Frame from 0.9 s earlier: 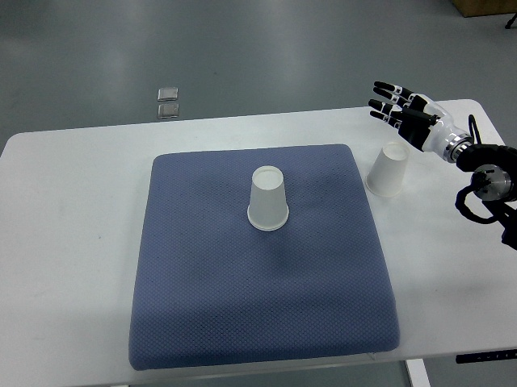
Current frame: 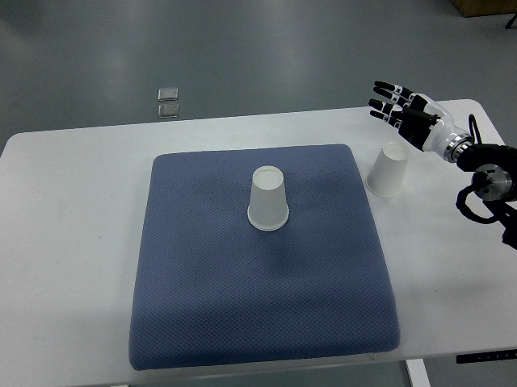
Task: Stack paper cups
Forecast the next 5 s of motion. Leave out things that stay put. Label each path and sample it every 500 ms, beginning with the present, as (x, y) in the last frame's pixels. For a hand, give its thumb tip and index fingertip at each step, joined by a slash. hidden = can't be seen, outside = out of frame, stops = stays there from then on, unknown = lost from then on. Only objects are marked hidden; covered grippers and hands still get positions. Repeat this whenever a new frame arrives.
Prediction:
white paper cup: (388, 170) (388, 170) (388, 170) (388, 170) (388, 170) (388, 170) (388, 170) (387, 168) (389, 164) (373, 122) (322, 84)
black and white robot hand: (393, 114)/(375, 83) (389, 120)/(376, 87) (385, 125)/(378, 92) (383, 141)/(374, 109) (387, 164)/(371, 133) (394, 172)/(376, 144) (398, 171)/(379, 143) (397, 168)/(380, 143) (396, 162)/(381, 140) (381, 118)/(367, 95) (334, 78)/(314, 52)

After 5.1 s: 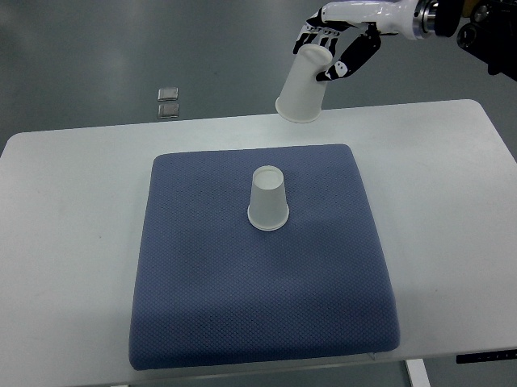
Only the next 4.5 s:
white paper cup: (304, 85) (253, 121) (250, 147) (261, 148) (263, 156) (263, 160) (267, 179) (267, 193) stops
black and white robot hand: (317, 78)/(294, 52) (265, 112)/(236, 90) (261, 136)/(230, 118) (271, 139)/(241, 120) (273, 147)/(244, 129) (273, 151)/(245, 133) (284, 160)/(249, 140) (288, 156)/(253, 132) (319, 108)/(307, 75) (366, 94)/(377, 69)

